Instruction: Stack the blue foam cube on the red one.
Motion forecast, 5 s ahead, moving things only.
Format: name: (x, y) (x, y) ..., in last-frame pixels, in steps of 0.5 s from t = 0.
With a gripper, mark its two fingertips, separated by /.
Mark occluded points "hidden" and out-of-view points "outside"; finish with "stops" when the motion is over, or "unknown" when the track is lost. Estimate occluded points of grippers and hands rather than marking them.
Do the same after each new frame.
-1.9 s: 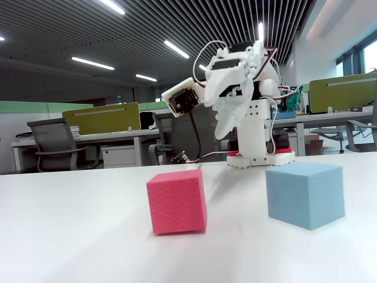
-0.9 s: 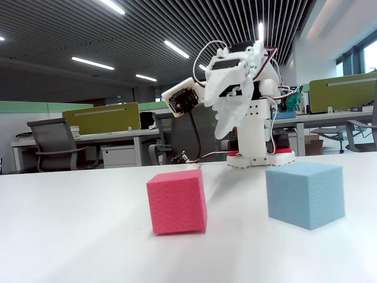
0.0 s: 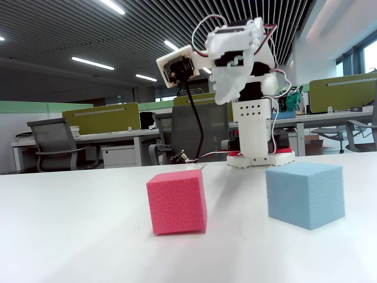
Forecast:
blue foam cube: (305, 195) (305, 195) (305, 195) (305, 195) (304, 194) (303, 195) (304, 180) (265, 72) (177, 79) (175, 103) (173, 127)
white robot gripper: (212, 58)/(219, 104) (229, 66)/(219, 119) (320, 126)/(271, 147) (326, 134)/(273, 148) (332, 175)/(276, 171) (335, 201)/(281, 186) (332, 185)/(284, 172) (279, 58)/(252, 80) (174, 71)/(191, 90) (171, 101)/(190, 110) (168, 130)/(188, 131)

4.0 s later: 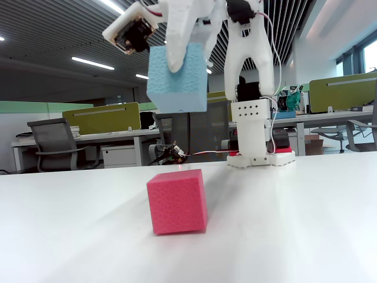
blue foam cube: (177, 79) (175, 103) (173, 127) (171, 152) (168, 153) stops
white robot gripper: (174, 71)/(191, 90) (171, 101)/(190, 110) (168, 130)/(188, 131) (165, 159)/(186, 152) (151, 157)/(186, 151) (147, 73)/(183, 107) (180, 55)/(198, 86) (201, 96)/(208, 113) (211, 116)/(216, 133) (210, 112)/(218, 136) (209, 106)/(219, 137)

